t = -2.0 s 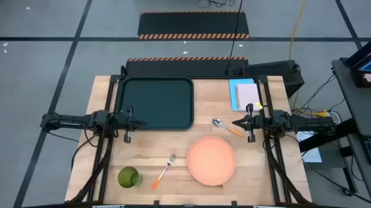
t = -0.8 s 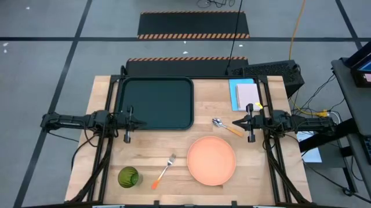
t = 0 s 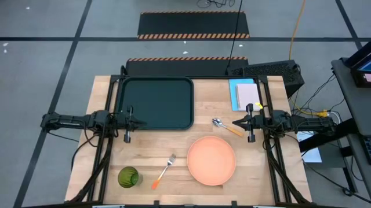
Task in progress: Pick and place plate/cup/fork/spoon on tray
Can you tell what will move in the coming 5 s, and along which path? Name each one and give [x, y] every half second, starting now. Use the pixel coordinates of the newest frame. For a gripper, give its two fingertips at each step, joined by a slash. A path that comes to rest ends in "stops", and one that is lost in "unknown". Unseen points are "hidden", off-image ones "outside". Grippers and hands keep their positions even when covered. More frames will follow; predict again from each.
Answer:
robot's left gripper: [147, 124]/[147, 124] [147, 124]/[147, 125] [147, 125]/[147, 125] [147, 124]/[147, 125] [147, 124]/[147, 125] [147, 124]/[147, 124] [129, 115]/[128, 115] [133, 123]/[132, 123] [150, 144]/[150, 144] [142, 187]/[142, 187] [145, 185]/[144, 193]
robot's right gripper: [232, 123]/[232, 123] [232, 123]/[232, 123] [232, 123]/[232, 123] [232, 123]/[232, 123] [232, 123]/[232, 123] [232, 123]/[232, 123] [232, 123]/[232, 123] [232, 123]/[232, 123] [232, 123]/[232, 123] [234, 120]/[234, 120] [235, 115]/[235, 115]

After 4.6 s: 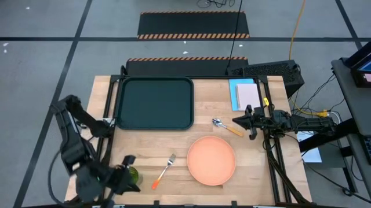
green cup: [130, 177] [130, 177] [130, 177] [130, 177] [130, 177] [131, 177] [134, 176] [142, 150] [152, 118] [147, 96] [139, 81]
robot's left gripper: [141, 191]/[141, 191] [146, 182]/[146, 190] [137, 188]/[137, 195] [132, 186]/[133, 196] [131, 182]/[131, 197] [132, 185]/[132, 194] [134, 188]/[134, 188] [142, 170]/[142, 171] [156, 127]/[156, 128] [148, 85]/[148, 85] [139, 83]/[139, 84]
robot's right gripper: [234, 119]/[234, 119] [235, 112]/[235, 112] [236, 109]/[236, 109] [236, 110]/[236, 107] [235, 111]/[236, 108] [235, 111]/[236, 108] [235, 111]/[236, 108] [235, 111]/[236, 108] [234, 116]/[234, 113] [231, 120]/[232, 117] [233, 113]/[234, 110]

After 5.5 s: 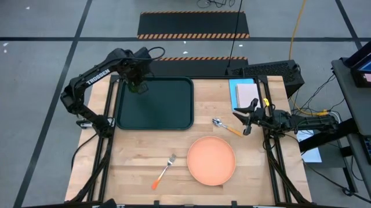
robot's left gripper: [137, 83]/[138, 83] [137, 84]/[137, 85] [134, 84]/[135, 85] [131, 80]/[132, 81] [135, 76]/[136, 77] [133, 79]/[134, 80] [134, 78]/[135, 79] [132, 76]/[136, 79] [129, 73]/[133, 76] [151, 98]/[154, 103] [162, 122]/[163, 128]
robot's right gripper: [233, 114]/[234, 110] [232, 114]/[233, 111] [232, 115]/[233, 112] [232, 115]/[233, 112] [232, 115]/[233, 112] [232, 115]/[233, 112] [232, 115]/[233, 112] [232, 115]/[233, 112] [232, 116]/[232, 113] [228, 130]/[228, 126] [228, 163]/[227, 159]

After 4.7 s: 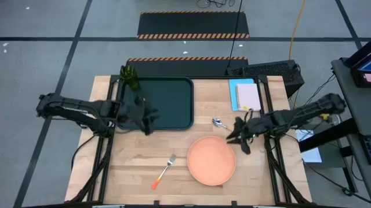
peach round plate: [211, 161] [211, 161] [211, 161] [211, 160] [214, 159] [205, 149] [190, 135] [175, 121] [165, 109] [158, 106] [155, 105]
robot's left gripper: [159, 111]/[161, 117] [162, 127]/[163, 132] [164, 126]/[165, 132] [167, 128]/[168, 134] [167, 128]/[168, 134] [167, 127]/[168, 133] [165, 124]/[166, 130] [166, 123]/[167, 129] [166, 123]/[167, 130] [165, 127]/[166, 134] [165, 129]/[165, 135]
robot's right gripper: [227, 144]/[227, 140] [230, 171]/[229, 167] [230, 181]/[228, 177] [227, 181]/[225, 177] [227, 180]/[227, 180] [222, 174]/[222, 174] [206, 155]/[206, 155] [189, 138]/[189, 138] [174, 129]/[174, 129] [167, 123]/[167, 123] [166, 120]/[166, 120]

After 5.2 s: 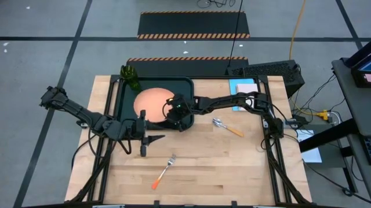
robot's left gripper: [165, 129]/[165, 136] [165, 129]/[165, 136] [164, 131]/[165, 137] [165, 130]/[165, 137] [165, 126]/[166, 132] [165, 127]/[166, 133] [165, 127]/[166, 133] [166, 126]/[167, 132] [174, 145]/[176, 151] [165, 167]/[168, 175] [166, 162]/[171, 169]
robot's right gripper: [166, 120]/[165, 119] [165, 117]/[165, 115] [179, 113]/[179, 110] [178, 106]/[178, 105] [175, 106]/[175, 106] [177, 106]/[177, 106] [176, 107]/[176, 107] [197, 124]/[197, 124] [217, 126]/[217, 126] stops

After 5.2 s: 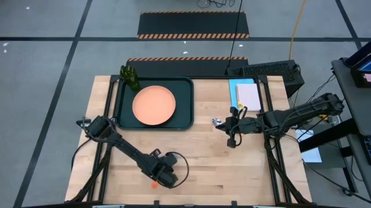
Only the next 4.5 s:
orange-handled fork: [164, 172] [171, 155] [186, 135] [198, 122] [203, 122] [203, 124] [203, 127] stops
robot's left gripper: [169, 162]/[171, 165] [176, 150]/[176, 150] [189, 125]/[189, 125] [201, 117]/[201, 117] [207, 118]/[207, 118] [207, 121]/[208, 122] [193, 123]/[196, 129] [197, 128]/[198, 134] [204, 129]/[205, 134] [206, 129]/[206, 134]
robot's right gripper: [216, 126]/[216, 126] [217, 124]/[217, 124] [210, 121]/[211, 120] [200, 132]/[200, 127] [194, 132]/[195, 126] [195, 128]/[195, 128] [200, 129]/[200, 129] [202, 133]/[202, 133] stops

